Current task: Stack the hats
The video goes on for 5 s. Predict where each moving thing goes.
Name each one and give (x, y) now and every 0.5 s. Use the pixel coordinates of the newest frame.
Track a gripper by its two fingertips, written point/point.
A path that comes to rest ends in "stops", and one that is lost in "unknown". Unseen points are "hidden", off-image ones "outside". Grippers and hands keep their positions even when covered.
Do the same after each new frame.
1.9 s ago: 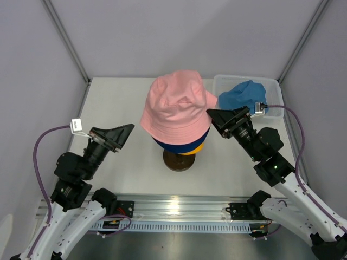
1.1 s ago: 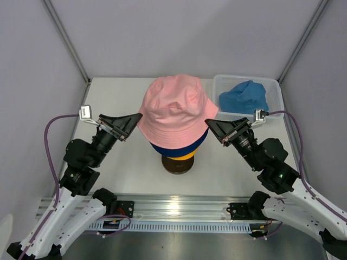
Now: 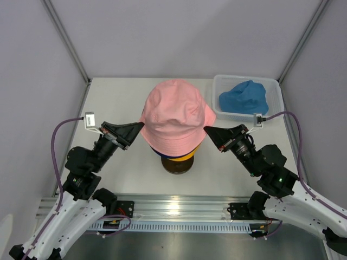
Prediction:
pink bucket hat: (177, 118) (172, 116) (175, 115) (174, 112) (171, 113) (170, 111) (169, 117) (170, 83) (174, 65) (184, 76) (181, 77)
robot's left gripper: (143, 122)/(143, 122) (142, 122)/(142, 122) (145, 117)/(145, 117) (145, 102)/(145, 102) (152, 83)/(152, 83) (153, 70)/(153, 70) (160, 74)/(160, 74) (124, 39)/(124, 39) (142, 24)/(142, 24) (149, 60)/(149, 60) (143, 61)/(143, 61)
robot's right gripper: (205, 127)/(205, 127) (202, 128)/(206, 128) (223, 102)/(235, 104) (211, 99)/(215, 105) (211, 100)/(210, 103) (205, 102)/(206, 103) (206, 95)/(207, 85) (193, 80)/(197, 71) (212, 71)/(220, 71) (228, 77)/(235, 83) (230, 87)/(230, 92)

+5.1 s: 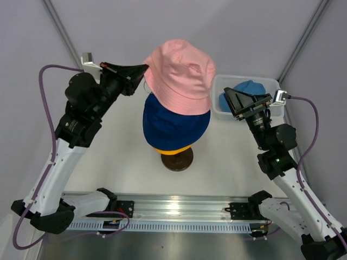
pink bucket hat: (181, 77) (179, 82) (176, 81) (175, 80) (176, 68) (181, 31) (174, 57) (173, 33) (166, 42) (164, 54) (166, 72)
robot's left gripper: (146, 65)/(146, 65) (143, 77)/(143, 77) (140, 77)/(140, 77) (140, 76)/(140, 76) (139, 73)/(139, 73) (142, 46)/(142, 46) (140, 77)/(140, 77) (148, 52)/(148, 52) (129, 55)/(129, 55) (131, 75)/(131, 75) (130, 89)/(130, 89)
robot's right gripper: (225, 88)/(225, 93) (215, 95)/(214, 101) (221, 100)/(218, 106) (206, 102)/(205, 108) (204, 89)/(204, 89) (219, 12)/(219, 12) (198, 55)/(198, 55) (199, 35)/(199, 39) (200, 39)/(200, 39) (197, 56)/(197, 56) (202, 69)/(202, 69)

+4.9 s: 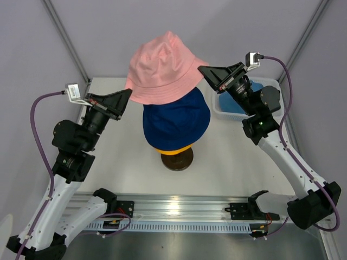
pink bucket hat: (164, 70) (171, 79) (172, 83) (171, 82) (172, 85) (175, 86) (178, 86) (175, 84) (177, 78) (176, 86) (173, 96)
navy bucket hat: (176, 116) (175, 121) (172, 125) stops
robot's left gripper: (129, 89)/(129, 89) (134, 100)/(134, 100) (137, 104)/(137, 104) (136, 105)/(136, 105) (134, 113)/(134, 113) (138, 111)/(137, 109) (140, 106)/(141, 101) (145, 90)/(145, 90) (144, 82)/(144, 82) (142, 94)/(142, 94) (139, 121)/(139, 121)
robot's right gripper: (200, 66)/(200, 66) (210, 80)/(210, 80) (213, 84)/(213, 84) (210, 76)/(210, 76) (214, 88)/(214, 88) (213, 88)/(213, 88) (213, 90)/(213, 90) (210, 89)/(210, 89) (215, 85)/(215, 85) (216, 94)/(216, 94) (212, 112)/(212, 112)

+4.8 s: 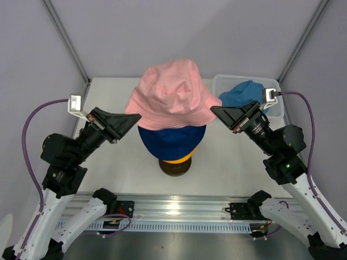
pink bucket hat: (173, 97) (173, 95) (173, 100) (175, 112) (178, 116) stops
robot's left gripper: (140, 113)/(140, 113) (141, 120)/(141, 120) (143, 118)/(143, 118) (143, 134)/(143, 134) (135, 123)/(135, 123) (134, 111)/(141, 110) (146, 106)/(153, 104) (149, 104)/(151, 103) (138, 109)/(142, 105) (148, 114)/(149, 112) (148, 104)/(148, 104)
robot's right gripper: (213, 106)/(213, 106) (214, 104)/(214, 104) (214, 98)/(214, 98) (211, 127)/(211, 127) (216, 116)/(217, 116) (213, 105)/(216, 107) (211, 101)/(214, 103) (208, 98)/(210, 100) (208, 97)/(209, 97) stops

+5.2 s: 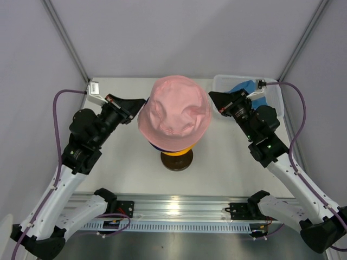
pink bucket hat: (176, 114) (175, 114) (175, 114) (175, 114) (175, 112) (174, 105) (173, 101) (175, 105) stops
navy bucket hat: (175, 118) (175, 118) (175, 118) (175, 118) (174, 116) (174, 113) (173, 109) stops
dark wooden hat stand: (177, 158) (177, 158) (177, 158) (177, 158) (177, 157) (177, 156) (177, 153) (176, 151) stops
robot's left gripper: (144, 99)/(144, 99) (145, 98)/(145, 98) (122, 108)/(129, 106) (137, 117)/(144, 115) (143, 114)/(147, 113) (143, 108)/(143, 108) (141, 106)/(141, 106) (143, 113)/(143, 113) (142, 134)/(142, 134) (121, 117)/(133, 114) (115, 119)/(132, 117)
robot's right gripper: (211, 92)/(211, 92) (220, 93)/(226, 95) (213, 100)/(218, 101) (208, 108)/(212, 108) (207, 111)/(208, 111) (209, 103)/(209, 103) (203, 103)/(203, 103) (207, 108)/(207, 108) (202, 104)/(208, 105) (220, 81)/(237, 84) (249, 91)/(264, 101)

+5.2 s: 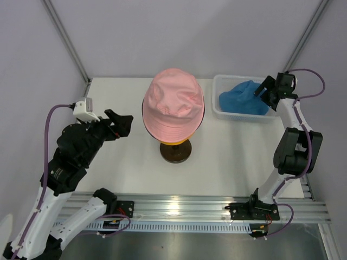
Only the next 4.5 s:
light blue bucket hat: (245, 99) (245, 99) (255, 87) (216, 65) (182, 49) (177, 66) (180, 70) (180, 70) stops
robot's left gripper: (113, 119)/(131, 116) (111, 114)/(131, 110) (106, 113)/(127, 111) (106, 117)/(126, 115) (101, 117)/(120, 115) (102, 106)/(120, 105) (134, 85)/(146, 82) (144, 86)/(148, 79) (153, 78)/(153, 78) (147, 66)/(147, 66)
robot's right gripper: (256, 94)/(269, 104) (255, 95)/(262, 102) (263, 74)/(263, 74) (241, 9)/(241, 9) (198, 32)/(198, 32) (191, 51)/(191, 51) (190, 57)/(190, 57) (193, 60)/(193, 60) (193, 59)/(193, 59) (197, 57)/(197, 57)

